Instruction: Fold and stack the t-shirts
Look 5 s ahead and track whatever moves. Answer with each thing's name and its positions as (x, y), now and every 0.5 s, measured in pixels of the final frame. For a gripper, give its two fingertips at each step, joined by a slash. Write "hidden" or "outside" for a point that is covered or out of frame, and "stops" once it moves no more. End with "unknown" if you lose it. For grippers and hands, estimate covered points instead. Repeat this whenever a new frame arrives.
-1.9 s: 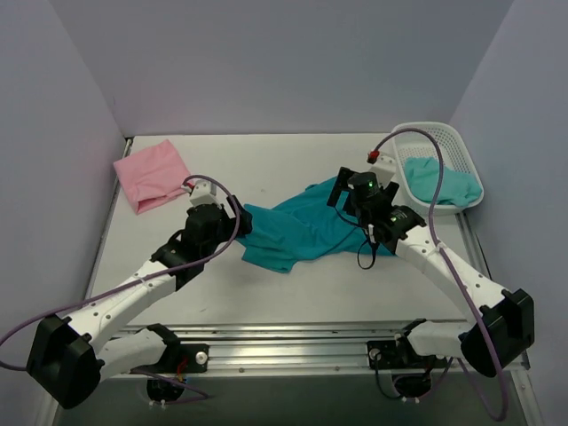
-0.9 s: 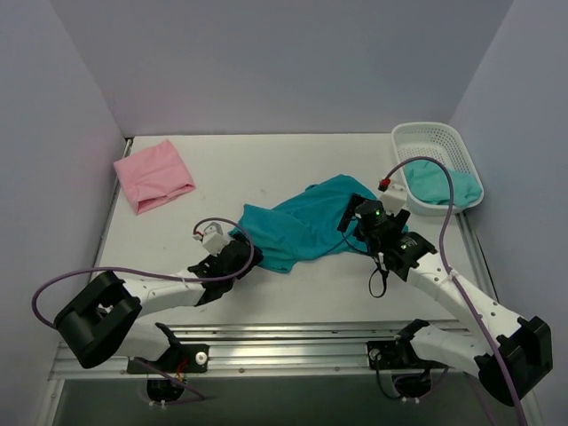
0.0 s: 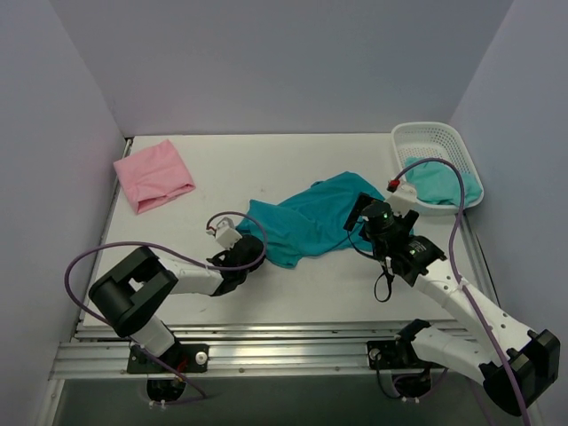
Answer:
dark teal t-shirt: (322, 220) (305, 220) (298, 217) (292, 217) (291, 217) (287, 217) (265, 215) (266, 225) (257, 251) (267, 259) (284, 259)
left gripper: (252, 241)/(261, 252) (227, 226)/(231, 231) (222, 218)/(226, 224) (212, 208)/(216, 212) (212, 207)/(215, 212) (207, 205)/(211, 210) (182, 196)/(185, 201) (133, 194)/(136, 200) (143, 149)/(146, 155) (186, 130)/(194, 145) (238, 118)/(253, 144)
right gripper: (344, 228)/(361, 193) (327, 240)/(340, 205) (313, 268)/(322, 235) (325, 277)/(339, 243) (324, 276)/(336, 246) (324, 270)/(336, 246) (332, 236)/(337, 224) (375, 199)/(375, 193) (392, 183)/(393, 177) (365, 174)/(372, 159) (323, 164)/(338, 137)

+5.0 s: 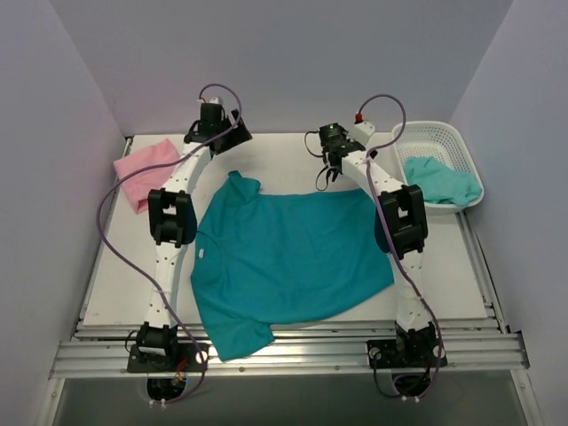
dark teal t-shirt: (284, 258) (284, 258) (284, 258) (284, 258) (284, 258) (284, 258) (284, 259) (284, 254) (281, 214) (278, 174) (293, 159)
left gripper: (235, 110)/(251, 138) (217, 125)/(236, 153) (220, 151)/(236, 177) (228, 158)/(244, 184) (229, 145)/(246, 172) (229, 141)/(245, 168) (230, 149)/(243, 169) (231, 160)/(239, 168) (217, 136)/(222, 143) (202, 111)/(205, 118) (179, 134)/(181, 140)
right gripper: (324, 160)/(338, 130) (340, 163)/(354, 136) (338, 177)/(353, 154) (333, 187)/(347, 165) (337, 182)/(351, 160) (345, 178)/(359, 158) (344, 177)/(355, 164) (337, 177)/(343, 173) (358, 157)/(363, 152) (378, 137)/(382, 132) (412, 161)/(415, 155)

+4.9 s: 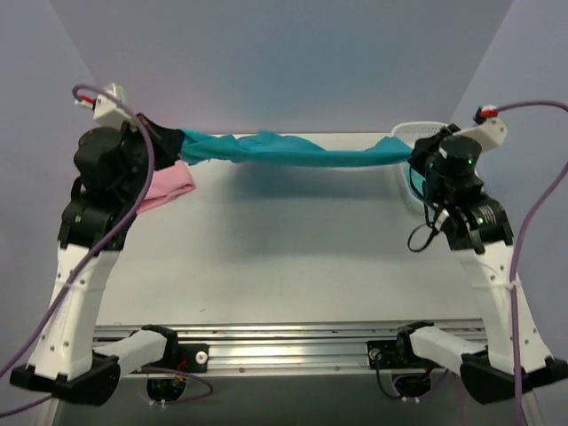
dark teal t-shirt: (293, 151) (296, 222) (295, 277) (286, 264) (282, 233) (281, 224) stops
left gripper: (182, 131)/(184, 138) (156, 157)/(159, 162) (173, 164)/(176, 169) (216, 158)/(219, 163) (216, 124)/(231, 142) (186, 73)/(211, 100) (189, 174)/(215, 202) (213, 235)/(234, 266) (223, 267)/(245, 296) (228, 276)/(253, 301) (228, 278)/(242, 292)
right gripper: (409, 161)/(412, 154) (440, 166)/(442, 159) (421, 179)/(424, 172) (356, 180)/(361, 176) (339, 150)/(350, 137) (330, 109)/(351, 81) (336, 193)/(360, 162) (343, 263)/(364, 234) (330, 267)/(344, 240) (330, 260)/(346, 232) (333, 261)/(351, 234)

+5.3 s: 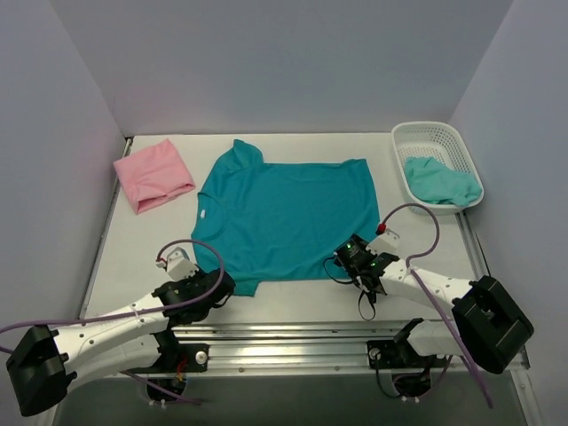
dark teal t-shirt: (281, 222) (283, 220) (284, 219) (286, 217) (285, 218) (284, 218) (283, 218) (283, 217) (282, 213) (282, 214) (284, 207)
left gripper: (228, 280)/(233, 287) (227, 270)/(232, 277) (227, 260)/(232, 266) (226, 251)/(231, 257) (224, 257)/(228, 263) (219, 263)/(224, 269) (214, 265)/(219, 271) (211, 263)/(215, 269) (207, 259)/(210, 264) (210, 253)/(214, 258) (216, 224)/(220, 229)
right gripper: (335, 262)/(354, 235) (343, 262)/(361, 236) (351, 263)/(368, 236) (357, 264)/(373, 238) (358, 267)/(374, 240) (363, 269)/(375, 248) (370, 269)/(375, 264) (371, 267)/(375, 262) (372, 262)/(376, 258) (369, 253)/(372, 248) (365, 229)/(369, 224)

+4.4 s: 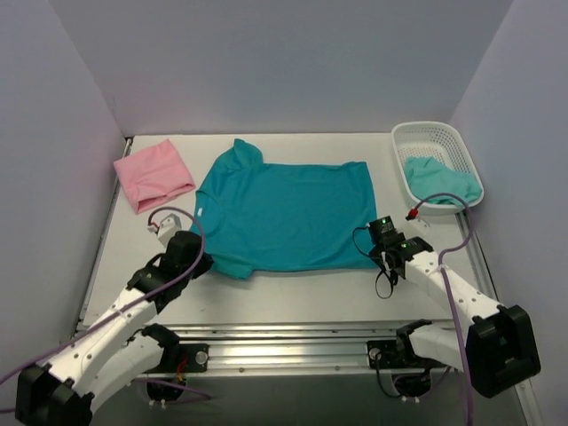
dark teal t-shirt: (281, 215) (284, 208) (286, 202) (284, 201) (282, 200) stops
left gripper: (209, 256)/(213, 262) (216, 228)/(219, 233) (221, 202)/(224, 206) (216, 187)/(224, 197) (209, 166)/(224, 187) (195, 156)/(217, 182) (176, 155)/(204, 182) (171, 160)/(201, 186) (169, 162)/(200, 188) (168, 165)/(198, 191) (169, 170)/(199, 197)
right gripper: (369, 256)/(373, 251) (365, 232)/(369, 227) (361, 210)/(365, 205) (356, 202)/(363, 193) (352, 193)/(363, 176) (314, 191)/(325, 169) (249, 193)/(254, 170) (238, 200)/(243, 183) (236, 193)/(241, 178) (234, 183)/(243, 163) (227, 175)/(240, 144)

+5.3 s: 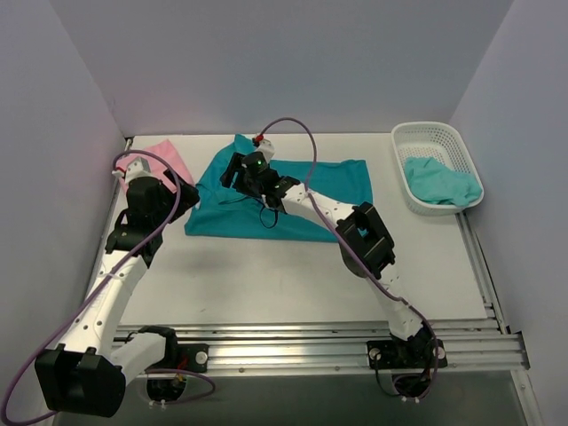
dark teal t-shirt: (280, 198) (280, 198) (280, 198) (277, 195) (277, 192) (280, 187) stops
left gripper: (169, 170)/(199, 197) (171, 172)/(201, 200) (172, 173)/(201, 201) (172, 173)/(201, 201) (172, 173)/(201, 201) (171, 174)/(200, 201) (192, 164)/(215, 190) (214, 147)/(234, 171) (224, 149)/(242, 171) (226, 150)/(243, 169) (228, 147)/(246, 165)
right gripper: (223, 185)/(235, 154) (226, 195)/(240, 165) (227, 202)/(240, 174) (222, 197)/(237, 170) (236, 178)/(254, 154) (283, 133)/(307, 117) (294, 145)/(320, 125) (297, 174)/(323, 148) (304, 177)/(330, 151) (307, 180)/(333, 153) (310, 181)/(335, 154)

